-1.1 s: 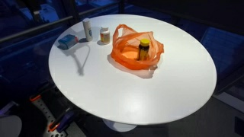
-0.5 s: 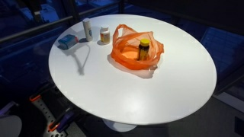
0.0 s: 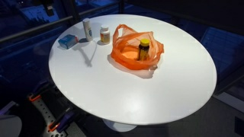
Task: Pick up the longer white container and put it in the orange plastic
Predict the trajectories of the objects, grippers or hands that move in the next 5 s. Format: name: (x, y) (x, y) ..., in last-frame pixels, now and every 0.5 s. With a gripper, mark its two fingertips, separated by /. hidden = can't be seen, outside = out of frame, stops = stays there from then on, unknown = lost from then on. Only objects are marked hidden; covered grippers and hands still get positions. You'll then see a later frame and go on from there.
tall white bottle with blue label: (88, 30) (88, 30) (88, 30) (88, 30) (88, 29) (87, 22) (89, 14) (102, 5) (119, 7) (128, 16) (129, 27)
black robot gripper: (51, 15)/(45, 13) (72, 10)/(66, 8) (83, 15)/(76, 12) (87, 20)/(80, 17) (90, 23)/(83, 20) (89, 15)/(83, 12) (88, 8)/(84, 6) outside outside outside (132, 20)/(128, 17)

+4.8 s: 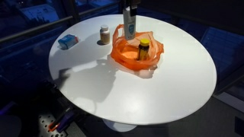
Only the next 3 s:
tall white bottle with blue label: (130, 24) (129, 32) (125, 33) (125, 38) (125, 39) (126, 41) (126, 42)
black robot gripper: (133, 16)/(128, 13) (132, 26)/(127, 23) (127, 29)/(124, 25) (128, 33)/(124, 30) (127, 31)/(122, 25) (126, 28)/(120, 20) (125, 25)/(118, 16)

